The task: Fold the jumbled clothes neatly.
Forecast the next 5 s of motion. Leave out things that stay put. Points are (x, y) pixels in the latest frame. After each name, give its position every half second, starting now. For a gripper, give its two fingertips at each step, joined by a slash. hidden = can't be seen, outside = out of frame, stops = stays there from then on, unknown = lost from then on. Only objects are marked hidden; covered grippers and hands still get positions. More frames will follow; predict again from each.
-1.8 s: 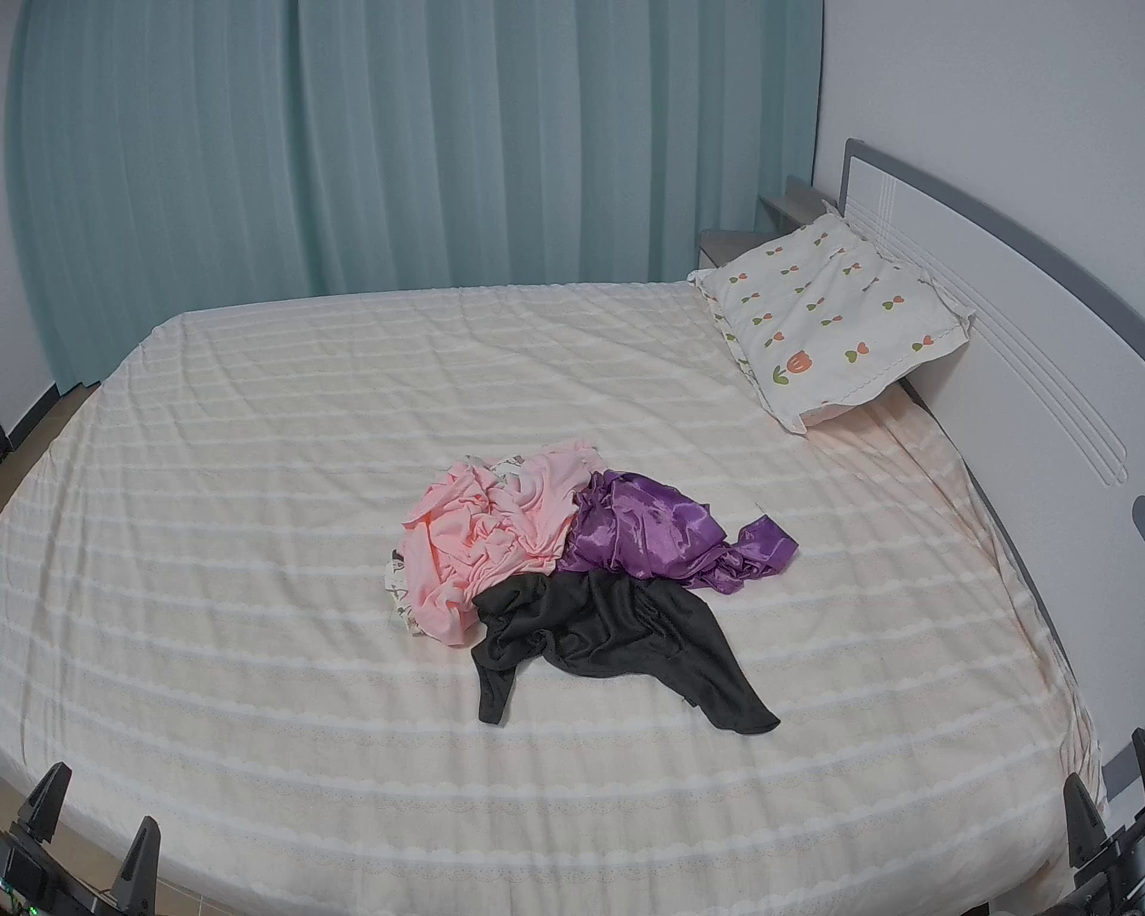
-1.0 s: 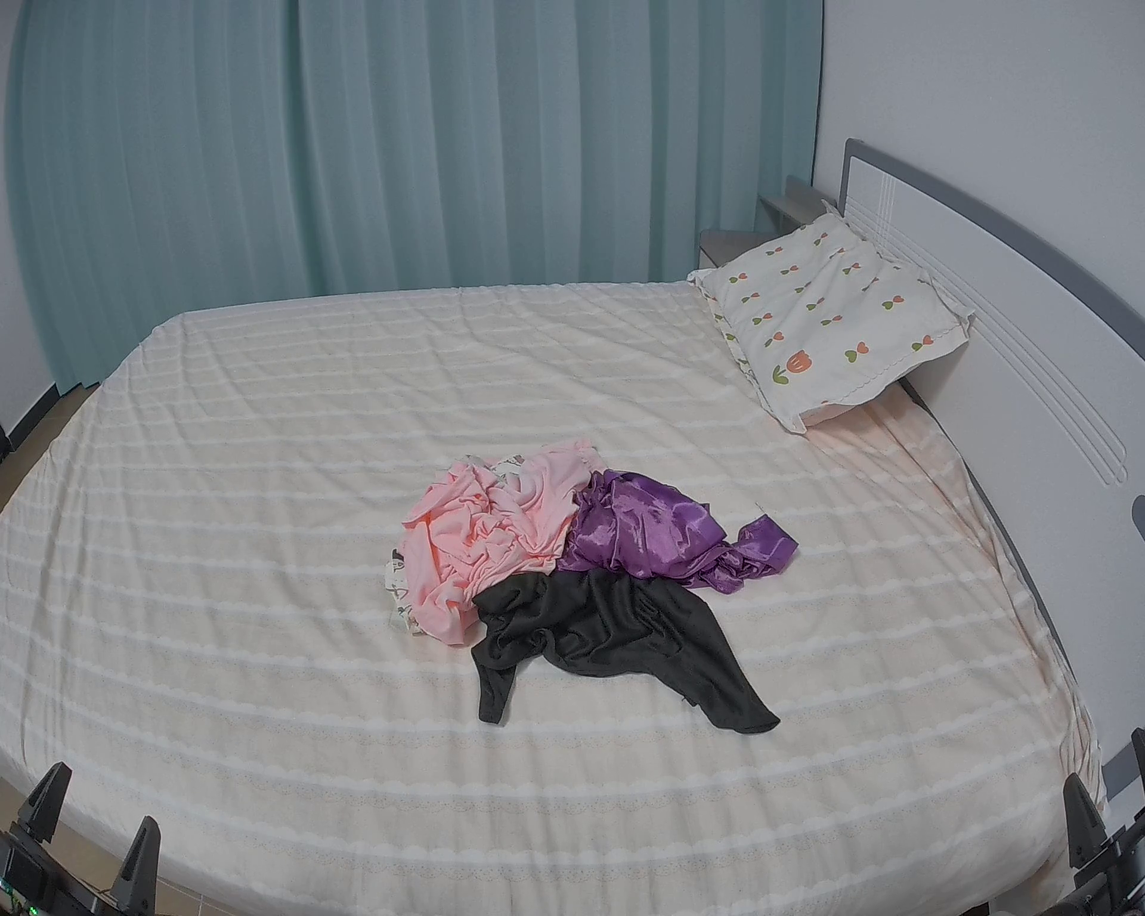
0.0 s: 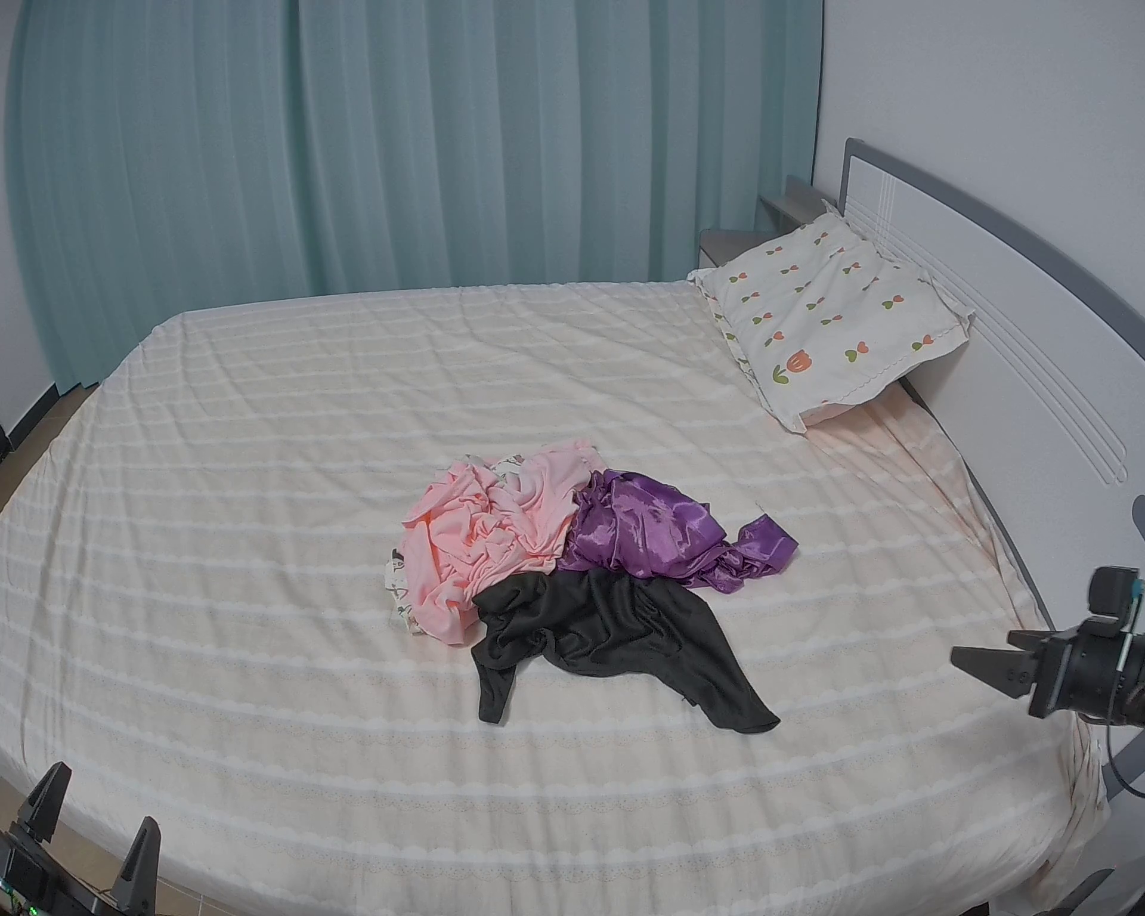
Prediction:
robot's left gripper: (66, 766)/(151, 820) (66, 766)/(151, 820) (66, 766)/(151, 820) (67, 766)/(151, 820) (66, 766)/(150, 819) (53, 726)/(136, 791) (174, 690)/(252, 730) (321, 692)/(406, 694) (449, 681)/(533, 672) (478, 688)/(535, 681) (489, 649)/(495, 647)
robot's right gripper: (948, 647)/(1003, 635) (811, 672)/(874, 668) (723, 684)/(788, 682) (690, 697)/(754, 689) (727, 699)/(731, 699) (734, 696)/(738, 697) (728, 704)/(732, 705) (725, 709)/(729, 710) (724, 712)/(728, 714) (724, 713)/(728, 715) (726, 685)/(730, 687)

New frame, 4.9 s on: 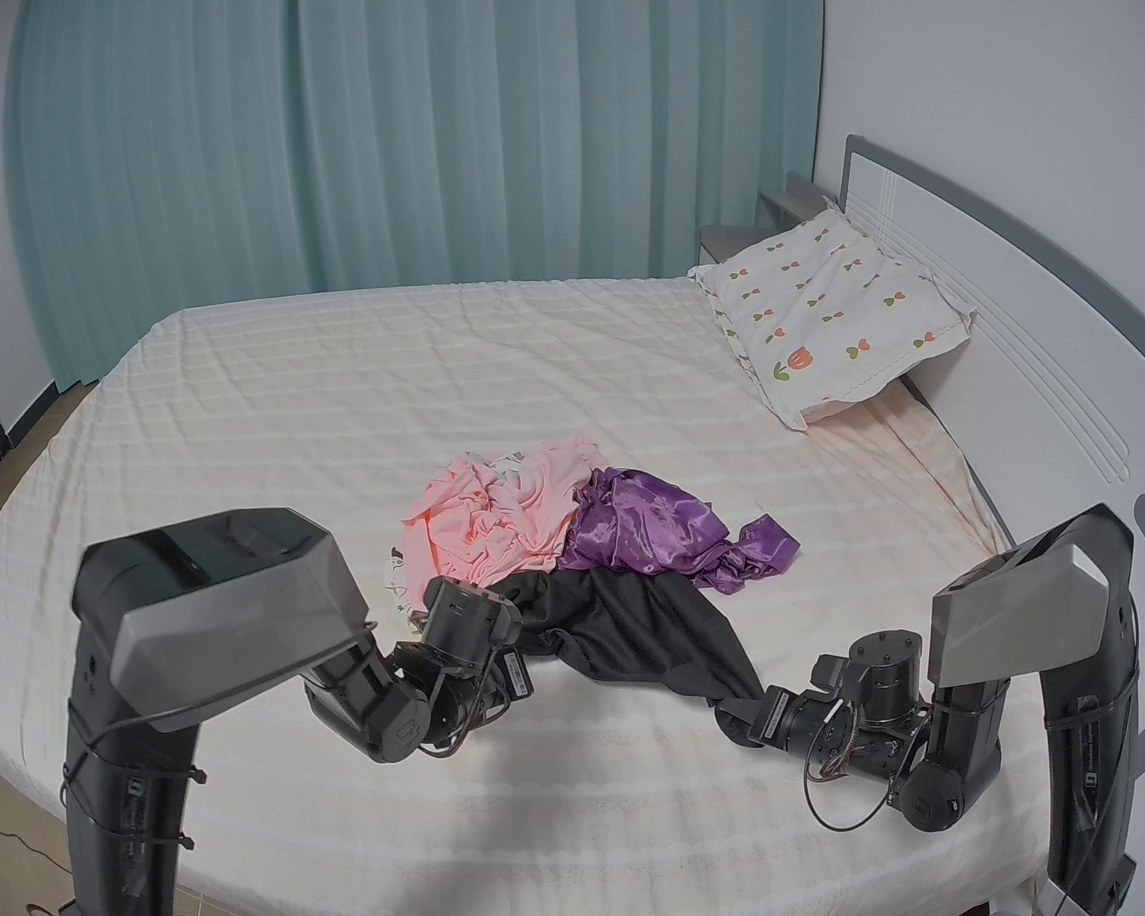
black T-shirt: (619, 637) (606, 632) (592, 627) (581, 616) (583, 590) (587, 591) (586, 602) (579, 620) (579, 635) (585, 648) (589, 656)
robot's left gripper: (493, 669)/(498, 667) (456, 508)/(462, 504) (397, 518)/(403, 513) (410, 583)/(415, 578) (402, 610)/(407, 605) (374, 595)/(378, 589) (359, 576)/(363, 570) (354, 572)/(358, 566) (359, 575)/(362, 569) (364, 579)/(367, 574) (367, 580)/(371, 574)
robot's right gripper: (726, 699)/(730, 700) (747, 475)/(749, 477) (750, 497)/(752, 500) (755, 541)/(757, 543) (759, 544)/(761, 547) (760, 545)/(762, 547) (761, 541)/(763, 543) (757, 539)/(759, 541) (753, 541)/(755, 543) (745, 547)/(747, 549) (735, 553)/(737, 556)

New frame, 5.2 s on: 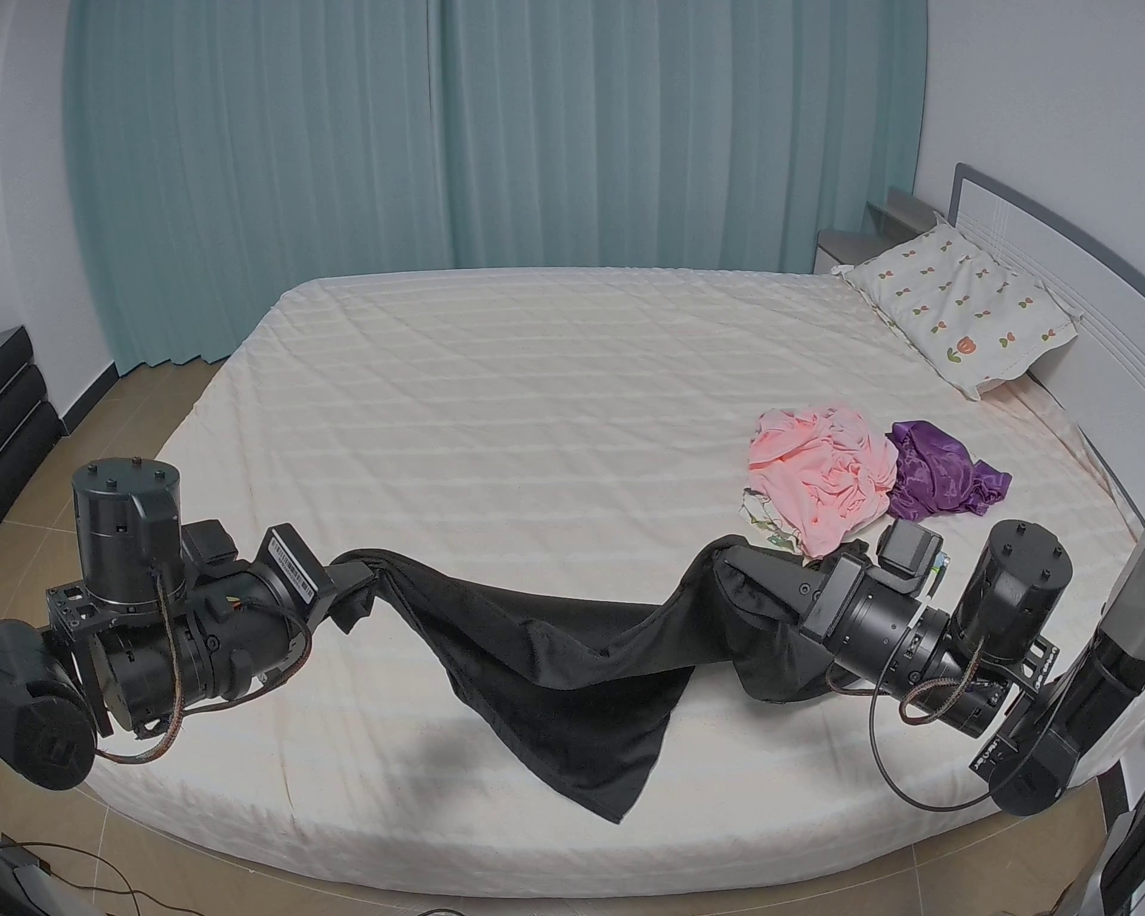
black T-shirt: (590, 658) (608, 666) (633, 656) (676, 588) (689, 533) (669, 529) (653, 564) (646, 608) (644, 676) (637, 708) (637, 708)
robot's left gripper: (366, 580)/(370, 574) (385, 605)/(389, 599) (428, 646)/(433, 642) (385, 532)/(390, 525) (356, 411)/(360, 402) (390, 413)/(393, 406) (404, 419)/(407, 413) (419, 457)/(423, 451) (440, 519)/(454, 500) (400, 558)/(446, 495) (380, 606)/(429, 544)
robot's right gripper: (736, 551)/(738, 554) (764, 537)/(766, 540) (826, 582)/(827, 584) (970, 428)/(968, 433) (1000, 128)/(999, 136) (878, 248)/(879, 254) (833, 276)/(835, 280) (809, 322)/(812, 326) (781, 403)/(792, 416) (778, 446)/(825, 488) (783, 546)/(837, 571)

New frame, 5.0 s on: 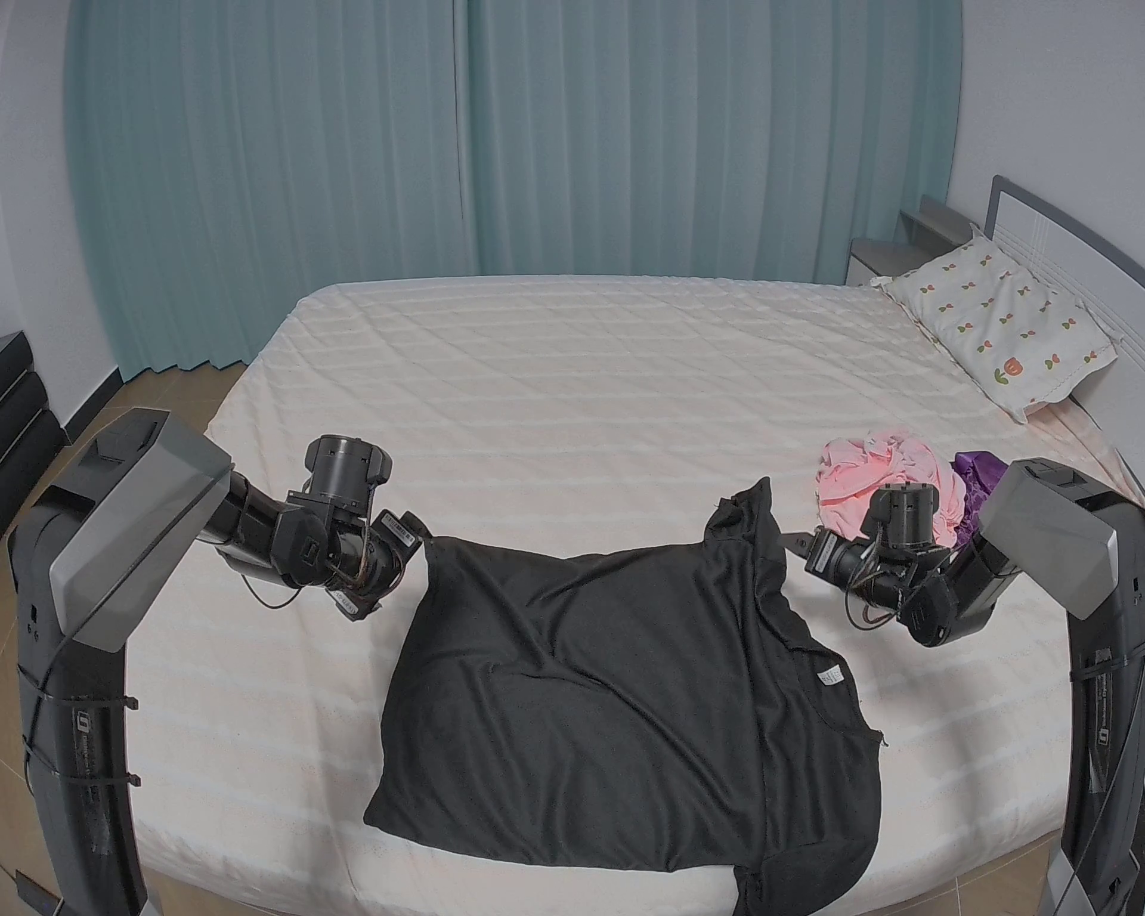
robot's left gripper: (380, 606)/(429, 544) (388, 651)/(436, 583) (388, 656)/(434, 585) (388, 660)/(434, 591) (386, 675)/(434, 607) (370, 723)/(432, 667) (349, 794)/(425, 757) (350, 806)/(417, 784) (363, 830)/(368, 830) (350, 836)/(356, 836) (342, 852)/(347, 852)
robot's right gripper: (783, 546)/(837, 571) (775, 618)/(835, 615) (798, 616)/(807, 615) (834, 593)/(837, 594) (822, 567)/(875, 583) (841, 602)/(891, 624) (833, 632)/(880, 661) (827, 639)/(874, 667) (827, 692)/(882, 703) (841, 732)/(867, 735) (891, 759)/(895, 758)

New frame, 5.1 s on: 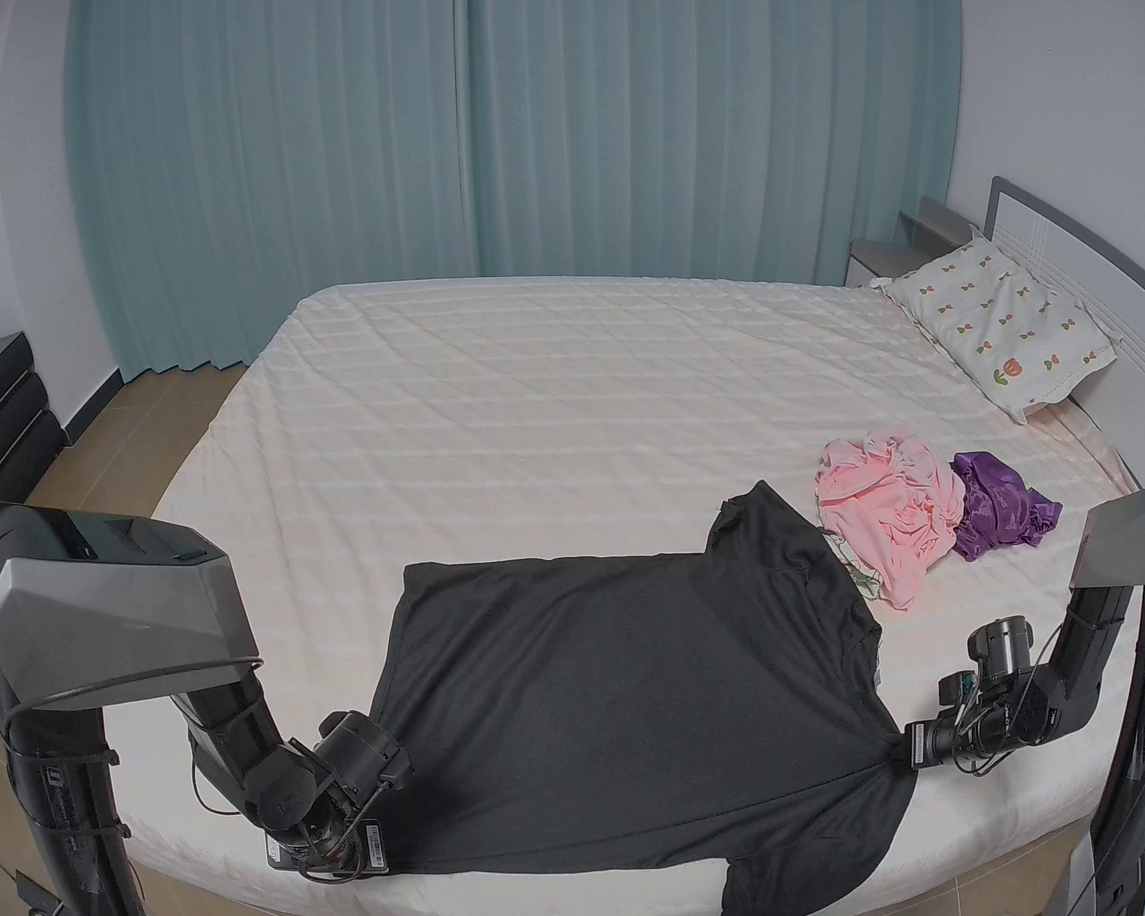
black T-shirt: (649, 712) (652, 717) (651, 722) (651, 729) (651, 735) (653, 739) (628, 739) (626, 735) (626, 734) (623, 731) (617, 730)
robot's left gripper: (338, 863)/(343, 863) (339, 877)/(359, 878) (321, 825)/(410, 813) (328, 762)/(403, 722) (333, 759)/(405, 715) (335, 763)/(407, 719) (351, 707)/(414, 651) (360, 614)/(418, 569) (371, 607)/(422, 569) (374, 582)/(377, 579) (343, 585)/(382, 554)
robot's right gripper: (898, 749)/(902, 749) (900, 742)/(913, 740) (886, 689)/(941, 700) (887, 658)/(940, 675) (883, 661)/(937, 678) (882, 663)/(936, 680) (868, 673)/(923, 687) (860, 682)/(916, 695) stops

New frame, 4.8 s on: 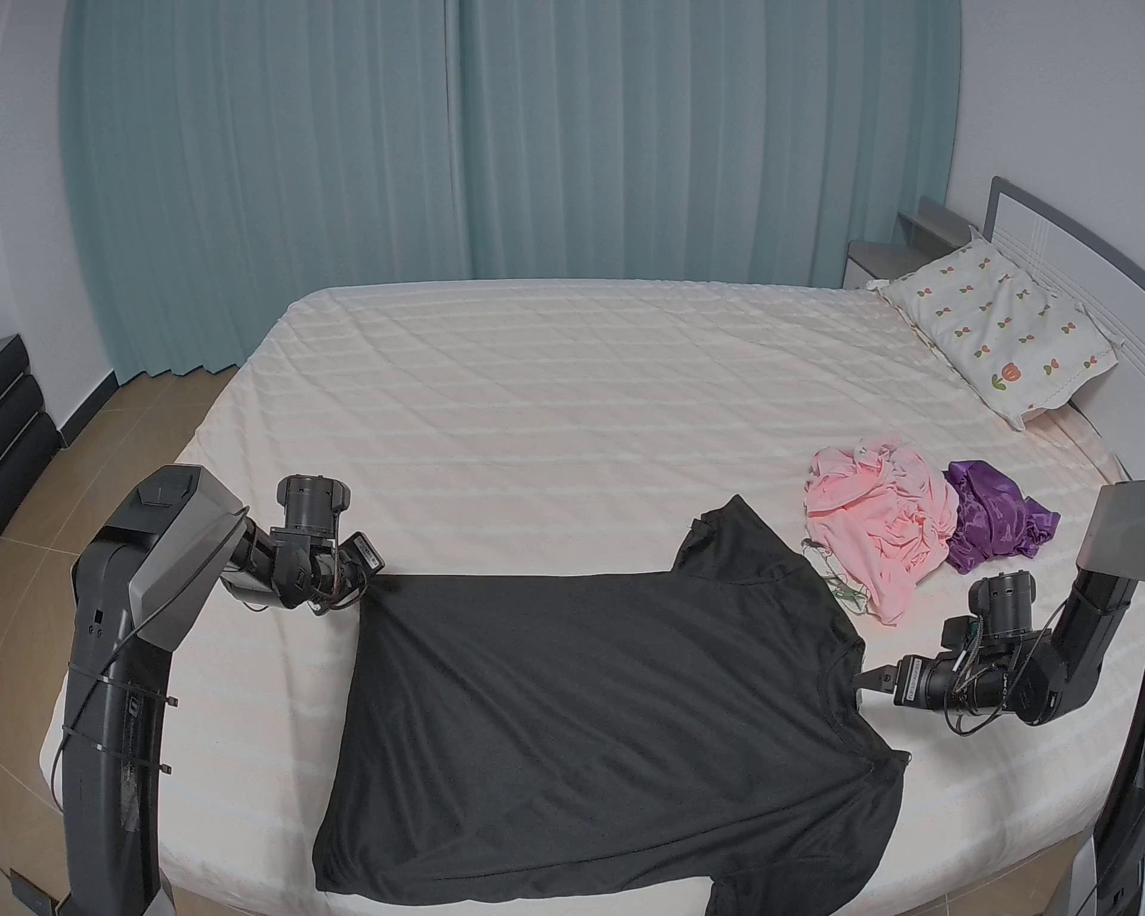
black T-shirt: (617, 730) (617, 730) (617, 730) (617, 730) (617, 716) (618, 674) (619, 636) (619, 630) (619, 629) (618, 625) (615, 617)
robot's left gripper: (360, 576)/(366, 572) (332, 595)/(383, 552) (330, 644)/(382, 592) (339, 713)/(394, 658) (333, 779)/(393, 727) (323, 811)/(388, 768) (332, 786)/(400, 748) (347, 766)/(397, 743) (352, 729)/(356, 726) stops
robot's right gripper: (856, 679)/(913, 692) (848, 630)/(897, 659) (782, 531)/(832, 574) (803, 625)/(859, 656) (835, 682)/(889, 708) (835, 692)/(889, 718) (834, 690)/(887, 717) (830, 694)/(883, 720) (823, 713)/(880, 733) (839, 691)/(849, 695) (828, 609)/(832, 611)

